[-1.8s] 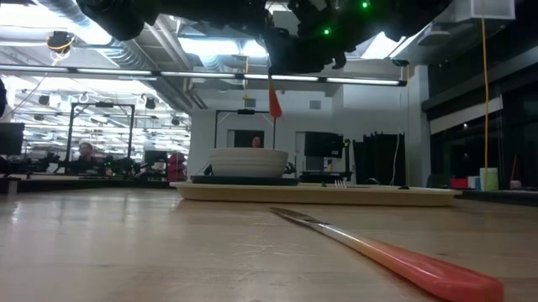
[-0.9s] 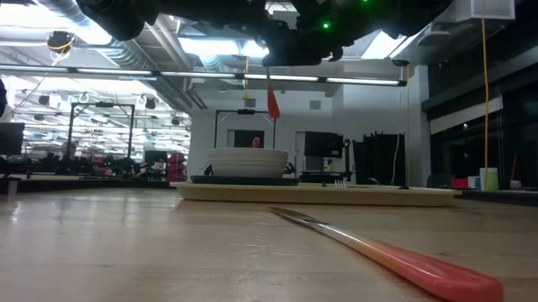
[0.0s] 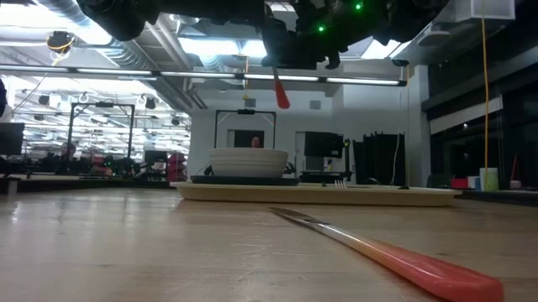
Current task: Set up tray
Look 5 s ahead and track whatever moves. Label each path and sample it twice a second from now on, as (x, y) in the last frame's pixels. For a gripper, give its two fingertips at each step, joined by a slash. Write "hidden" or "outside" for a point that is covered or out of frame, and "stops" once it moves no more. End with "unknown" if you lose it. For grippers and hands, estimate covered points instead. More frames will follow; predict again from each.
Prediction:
spoon with orange handle: (272, 57) (273, 58) (272, 58) (271, 57) (268, 53) (287, 55) (307, 74) (320, 106) (332, 136) (339, 152) (340, 160)
robot's left gripper: (258, 8)/(258, 8) (256, 10)/(256, 10) (256, 11)/(256, 11) (256, 7)/(256, 7) outside outside (221, 18)/(221, 18) (213, 34)/(213, 34) stops
robot's right gripper: (262, 62)/(274, 65) (267, 63)/(273, 64) (269, 64)/(271, 64) (266, 63)/(267, 63) (262, 60)/(263, 60) (280, 49)/(280, 50) (304, 75)/(304, 76) (322, 111)/(322, 112) (328, 138)/(329, 139) (335, 157)/(336, 157) (338, 169)/(339, 170)

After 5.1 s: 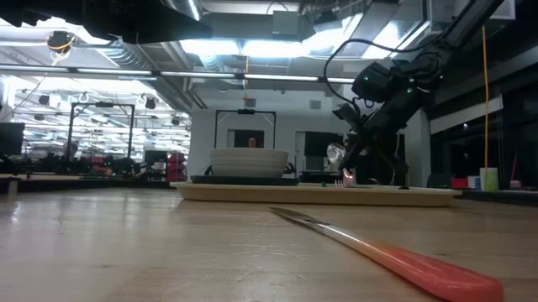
spoon with orange handle: (340, 162) (336, 161) (334, 174) (332, 179) (333, 180) stops
robot's right gripper: (339, 168)/(339, 169) (338, 163)/(338, 164) (332, 182)/(332, 183) (332, 185)/(333, 186) (334, 186)/(334, 187) (333, 186)/(334, 187) (332, 186)/(336, 188) (332, 180)/(337, 184) (340, 140)/(344, 143) (341, 100)/(342, 100) (347, 69)/(347, 70)

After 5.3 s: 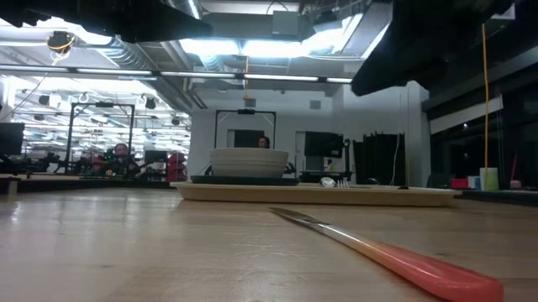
knife with orange handle: (387, 254) (387, 254) (387, 254) (387, 254) (361, 251) (319, 245) (277, 239) (269, 237) stops
robot's left gripper: (211, 30)/(211, 30) (211, 31)/(211, 31) (212, 26)/(212, 26) (212, 25)/(212, 25) (212, 25)/(212, 25) (212, 25)/(212, 25) (209, 14)/(209, 14) outside (210, 41)/(209, 41) (162, 22)/(161, 22) (163, 36)/(157, 30)
robot's right gripper: (353, 87)/(354, 90) (398, 41)/(397, 42) outside (411, 212)/(411, 212) (458, 285)/(458, 285) (459, 243)/(459, 243) (450, 97)/(450, 98) (422, 97)/(422, 97) (434, 105)/(434, 105) (488, 161)/(488, 161) (496, 200)/(496, 200)

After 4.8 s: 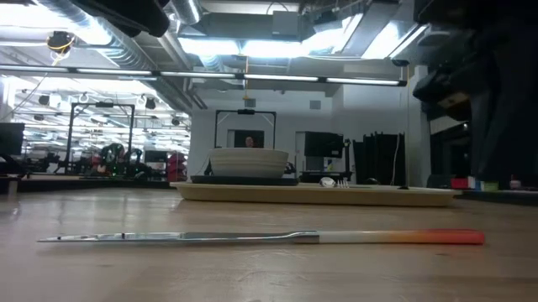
knife with orange handle: (269, 237) (269, 237) (269, 237) (269, 237) (268, 237) (264, 238) (272, 235) (297, 230) stops
robot's left gripper: (161, 25)/(159, 23) (161, 60)/(146, 46) (137, 141)/(106, 127) (135, 142)/(106, 127) (127, 151)/(96, 138) (117, 161)/(88, 151) (97, 169)/(62, 157) (90, 177)/(55, 172) (126, 175)/(93, 178) (163, 178)/(132, 181) (170, 188)/(135, 198)
robot's right gripper: (490, 175)/(490, 175) (495, 199)/(495, 199) (480, 200)/(480, 200) (473, 226)/(473, 226) stops

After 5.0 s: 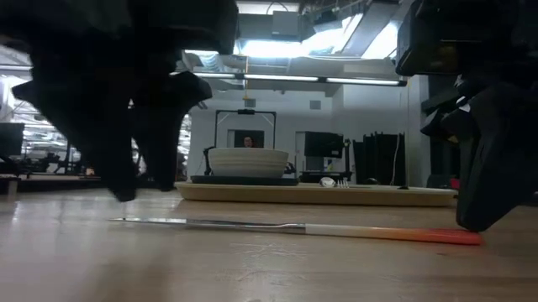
knife with orange handle: (301, 229) (291, 227) (291, 227) (291, 227) (291, 227) (288, 227) (286, 227) (286, 227) (286, 228) (289, 229) (290, 217)
robot's left gripper: (170, 188)/(135, 198) (159, 201)/(125, 215) (164, 203)/(134, 215) (159, 215)/(130, 227) (145, 232)/(114, 243) (141, 240)/(119, 248) (139, 241)/(129, 244) (135, 241)/(125, 244) (134, 241)/(123, 244) (141, 228)/(130, 231) (132, 224)/(120, 225)
robot's right gripper: (475, 229)/(475, 229) (472, 248)/(472, 248) (478, 256)/(478, 256) (479, 258)/(479, 258) (478, 258)/(478, 258) (478, 258)/(478, 258) (478, 258)/(478, 258) (478, 258)/(477, 258) (478, 258)/(474, 257) (474, 216)/(466, 216) (430, 129)/(428, 130)

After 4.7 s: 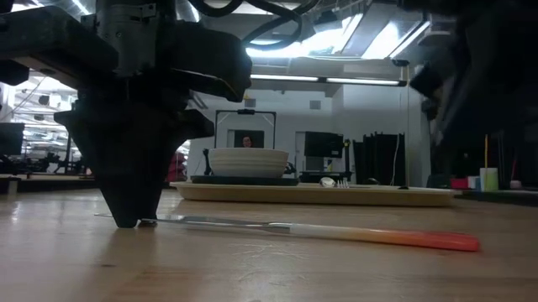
knife with orange handle: (290, 229) (291, 209) (291, 203) (291, 199) (291, 199) (291, 199) (293, 195) (297, 188) (298, 184) (296, 184) (294, 184)
robot's left gripper: (139, 227)/(129, 230) (137, 198)/(126, 198) (146, 183)/(136, 182) (148, 182)/(138, 181) (166, 181)/(158, 180) (162, 181)/(154, 181) (162, 181)/(154, 180) (166, 176)/(159, 175) (170, 168)/(163, 167) (168, 168)/(161, 167) (168, 168)/(158, 166)
robot's right gripper: (450, 154)/(444, 156) (428, 126)/(426, 127) (395, 72)/(388, 77) (350, 83)/(339, 98) (337, 115)/(327, 125) (318, 152)/(312, 154) (306, 182)/(302, 181) (304, 189)/(301, 188) (307, 199)/(304, 195) (307, 198)/(306, 197) (309, 199)/(308, 198)

